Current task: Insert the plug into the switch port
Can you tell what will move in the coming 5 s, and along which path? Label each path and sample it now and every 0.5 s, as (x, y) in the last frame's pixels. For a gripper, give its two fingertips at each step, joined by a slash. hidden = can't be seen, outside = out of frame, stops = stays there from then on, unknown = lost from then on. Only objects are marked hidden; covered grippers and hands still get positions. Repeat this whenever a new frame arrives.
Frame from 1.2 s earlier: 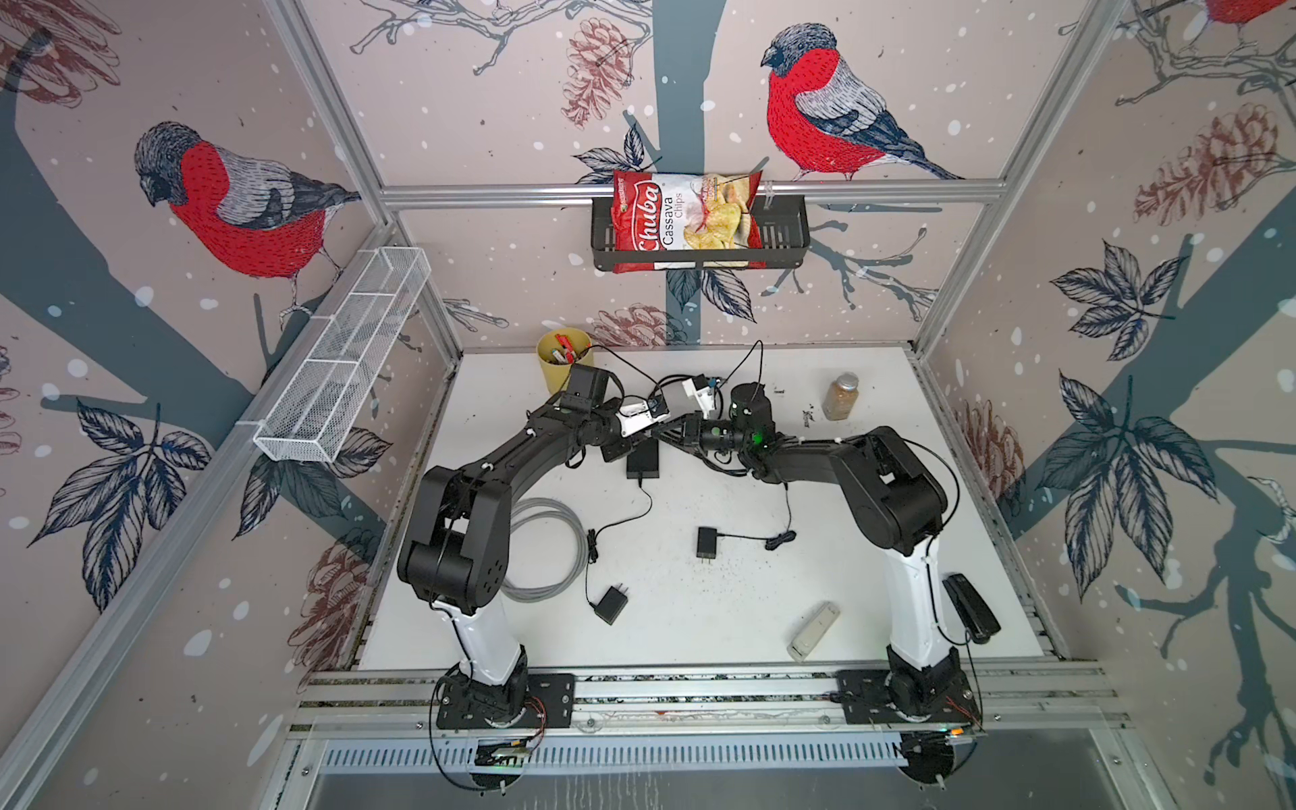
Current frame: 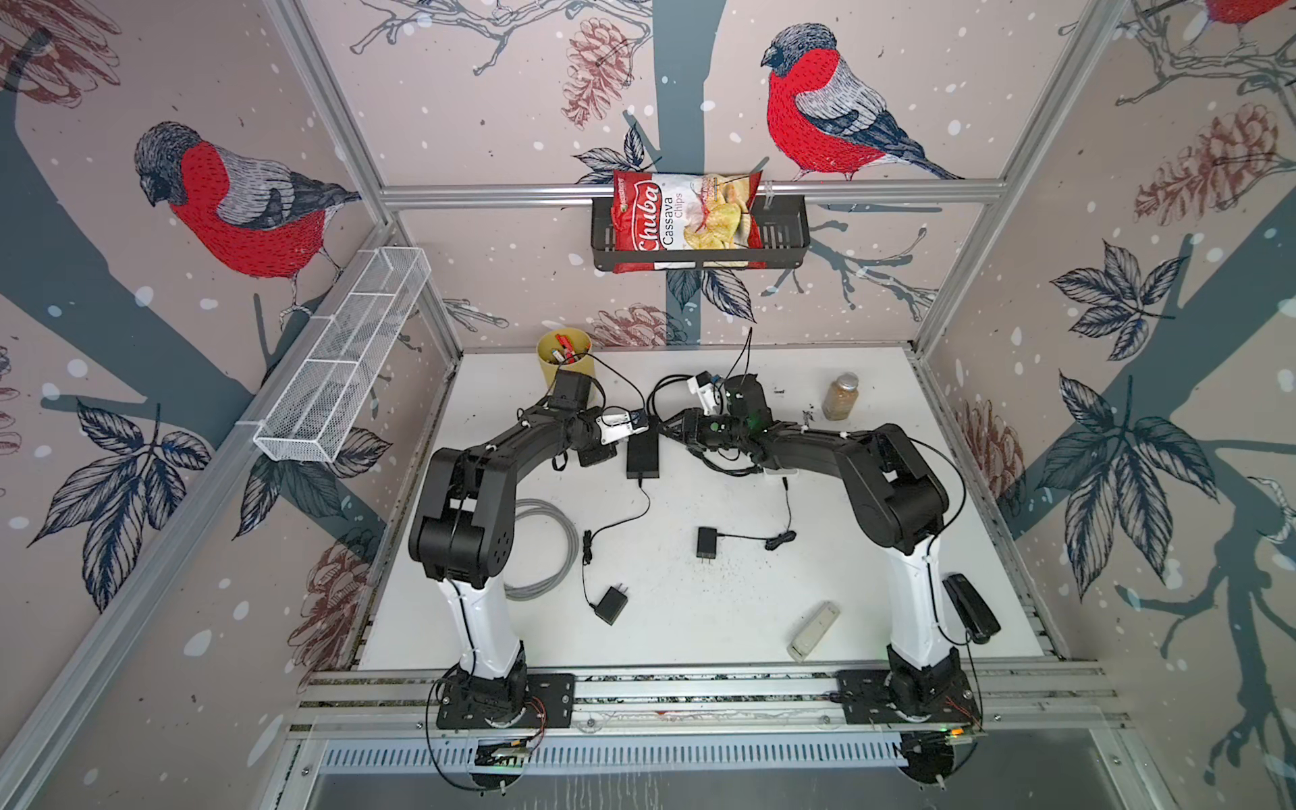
robot's right gripper: (658, 427)/(666, 431) (656, 432)/(672, 436) (650, 440)/(668, 441) (658, 445)/(674, 446) (657, 449)/(672, 452) (657, 450)/(672, 454) (652, 446)/(667, 450) (647, 452)/(661, 454) (650, 454)/(664, 455) (649, 449)/(660, 450) (644, 443)/(652, 443)

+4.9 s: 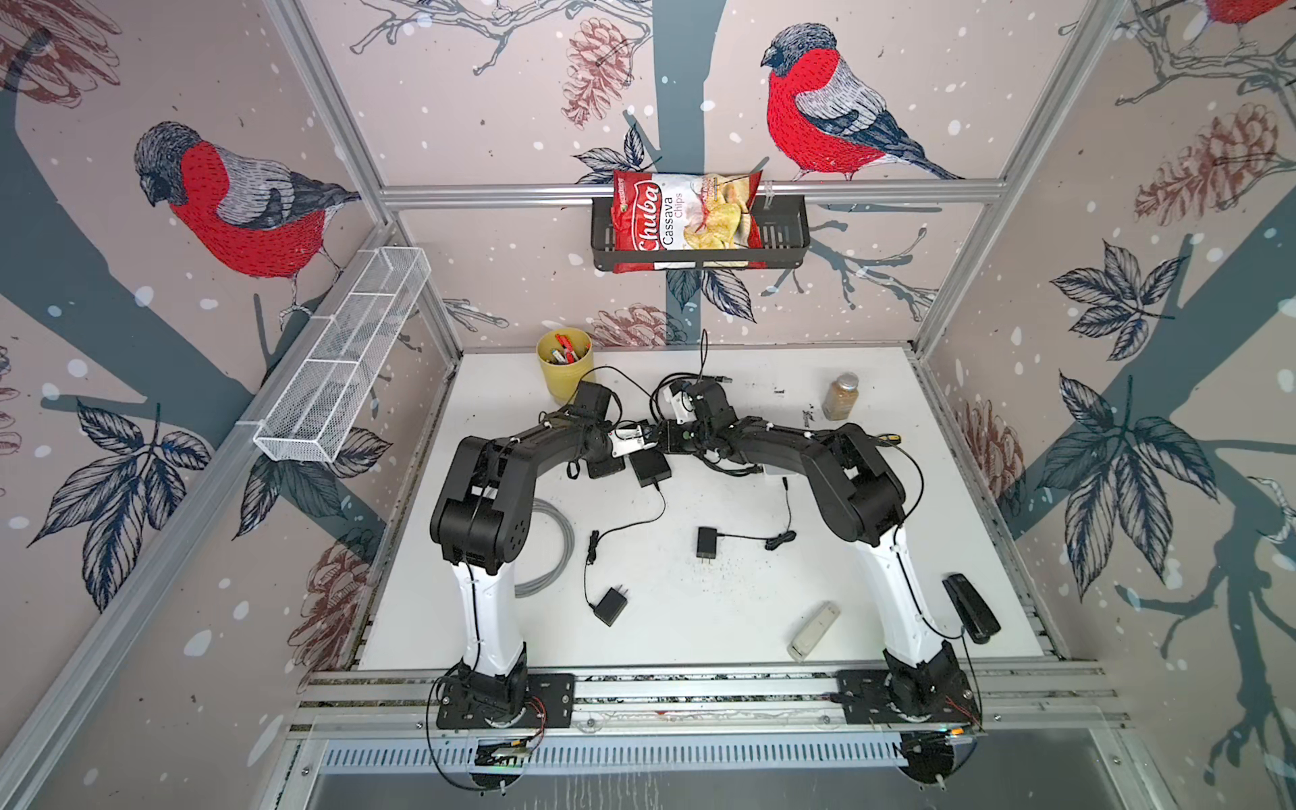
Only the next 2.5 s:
robot's left gripper: (619, 457)/(620, 459) (619, 458)/(619, 460) (615, 455)/(615, 457) (597, 412)/(610, 453) (509, 393)/(556, 407) (527, 457)/(573, 463)
robot's right gripper: (644, 442)/(653, 442) (643, 448)/(652, 448) (639, 451)/(650, 453) (647, 442)/(664, 446) (707, 418)/(744, 419) (841, 436)/(893, 443)

